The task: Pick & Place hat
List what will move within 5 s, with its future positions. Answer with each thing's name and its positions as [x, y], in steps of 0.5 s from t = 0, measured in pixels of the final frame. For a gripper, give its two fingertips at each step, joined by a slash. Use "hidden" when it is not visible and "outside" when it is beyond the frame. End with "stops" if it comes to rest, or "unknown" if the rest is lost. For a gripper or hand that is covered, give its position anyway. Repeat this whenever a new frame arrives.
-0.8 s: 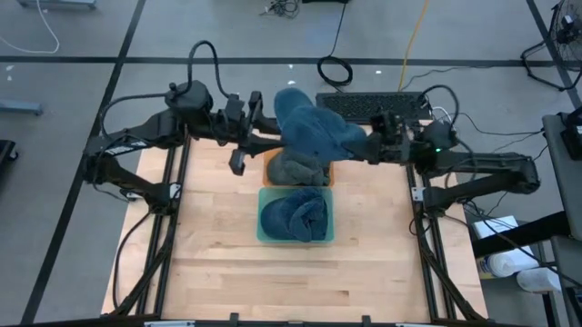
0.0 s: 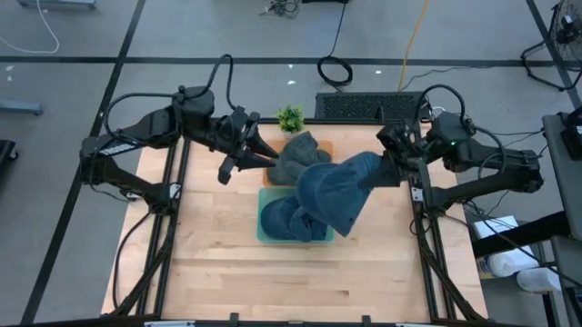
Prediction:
blue baseball cap: [336, 190] [336, 183] [322, 194] [307, 205] [295, 214] stops
robot's left gripper: [277, 157]/[274, 165] [242, 153]/[236, 162] [218, 149]/[212, 159] [218, 153]/[212, 162] [213, 155]/[207, 164] [209, 154]/[203, 164] [211, 153]/[206, 162] [212, 154]/[206, 163] [213, 151]/[207, 161] [213, 151]/[209, 160] [200, 140]/[198, 150]
robot's right gripper: [358, 184]/[358, 183] [353, 191]/[353, 191] [325, 224]/[325, 224] [299, 223]/[299, 223] [287, 221]/[287, 220] [284, 211]/[284, 211] [298, 213]/[298, 213] [301, 213]/[301, 207] [305, 210]/[303, 196] [316, 194]/[313, 179] [339, 186]/[332, 168]

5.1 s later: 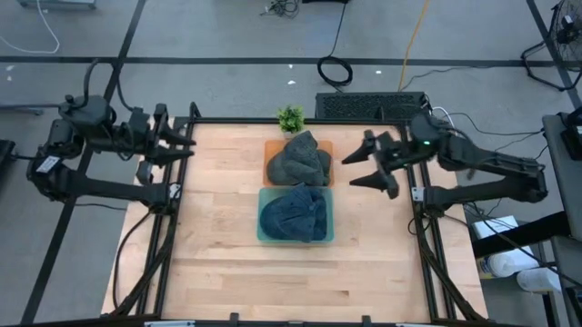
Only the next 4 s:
robot's left gripper: [198, 143]/[196, 153] [203, 159]/[202, 167] [217, 171]/[216, 178] [228, 178]/[227, 184] [231, 186]/[231, 193] stops
robot's right gripper: [347, 183]/[340, 164] [367, 189]/[360, 171] [366, 198]/[359, 182] [363, 200]/[357, 186] [359, 200]/[355, 187] stops

